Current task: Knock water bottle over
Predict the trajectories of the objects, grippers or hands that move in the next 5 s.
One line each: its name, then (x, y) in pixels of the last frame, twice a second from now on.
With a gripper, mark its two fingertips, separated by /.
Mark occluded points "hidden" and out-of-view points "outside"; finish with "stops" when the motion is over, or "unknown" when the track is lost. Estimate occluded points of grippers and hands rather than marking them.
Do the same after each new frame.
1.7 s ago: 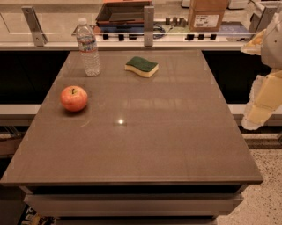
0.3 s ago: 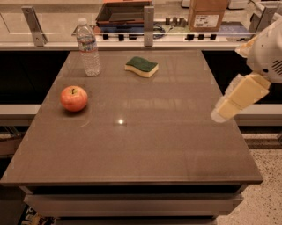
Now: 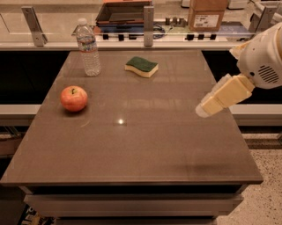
robot gripper with yellow fingers: (200, 114)/(199, 109) (189, 104)/(187, 99) (186, 98)/(184, 93) (181, 89)/(179, 85) (165, 73)/(163, 69) (148, 62)/(146, 58) (130, 56)/(129, 52) (118, 51)/(117, 48) (110, 52)/(109, 49) (99, 53)/(98, 50) (87, 54)/(87, 51)

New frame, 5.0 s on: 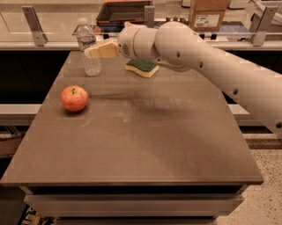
clear plastic water bottle: (89, 49) (89, 49) (89, 49) (89, 49) (89, 49) (89, 49) (88, 49) (87, 49) (87, 49) (89, 48) (94, 46)
robot gripper with yellow fingers: (87, 54)/(87, 51) (81, 56)/(81, 53) (74, 58)/(75, 54) (71, 57)/(72, 53) (69, 54)/(74, 49) (71, 49)/(78, 44) (74, 46)/(81, 42) (74, 45)/(81, 42) (75, 45)/(81, 42) (77, 44)/(83, 41) (81, 44)/(87, 40)

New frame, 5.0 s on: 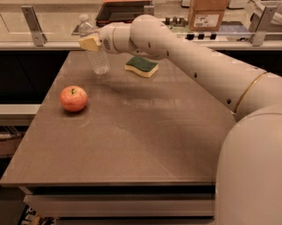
clear plastic water bottle: (94, 46) (98, 48) (102, 51) (104, 53) (103, 56) (101, 59) (98, 62) (93, 65) (88, 66) stops
robot gripper with yellow fingers: (81, 44)/(87, 40) (84, 46)/(90, 43) (88, 49)/(93, 45) (89, 52)/(95, 47) (87, 55)/(93, 50) (86, 58)/(91, 52) (82, 62)/(87, 56) (76, 66)/(81, 59) (70, 69)/(75, 62) (68, 70)/(73, 63) (69, 71)/(74, 63)

